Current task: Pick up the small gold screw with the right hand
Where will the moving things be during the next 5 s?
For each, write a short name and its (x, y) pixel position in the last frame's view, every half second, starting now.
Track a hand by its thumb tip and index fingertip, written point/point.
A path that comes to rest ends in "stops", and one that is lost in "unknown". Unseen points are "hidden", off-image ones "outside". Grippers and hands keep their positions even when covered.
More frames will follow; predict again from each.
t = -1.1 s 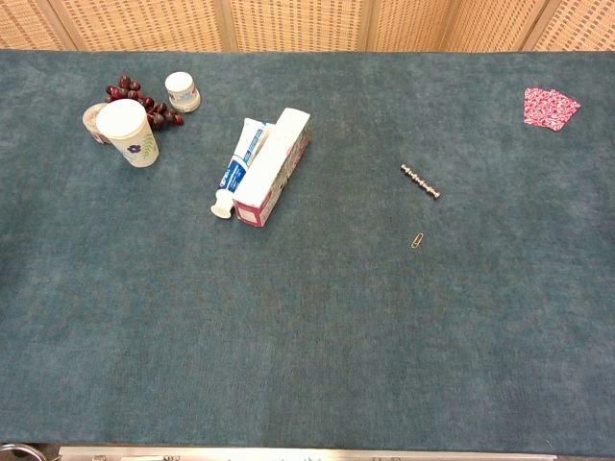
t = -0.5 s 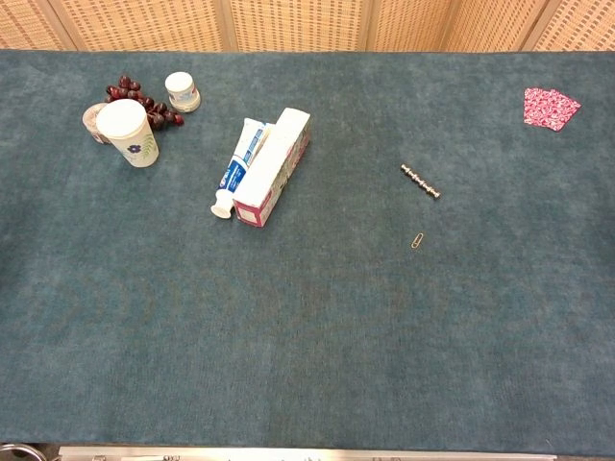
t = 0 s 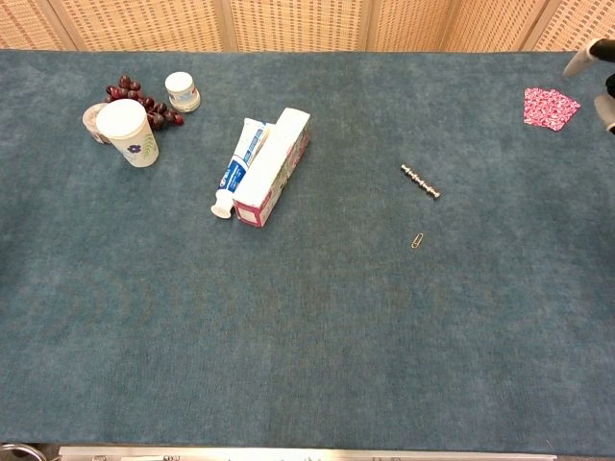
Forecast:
right robot hand: (599, 99)/(566, 74) (524, 138)/(491, 119) (449, 186)/(426, 161) (437, 194)/(414, 171) (424, 206)/(401, 183) (421, 193)/(411, 177) (418, 195)/(414, 179) (412, 199)/(409, 184) (401, 202)/(398, 189) (400, 200)/(397, 190) (401, 195)/(400, 185)

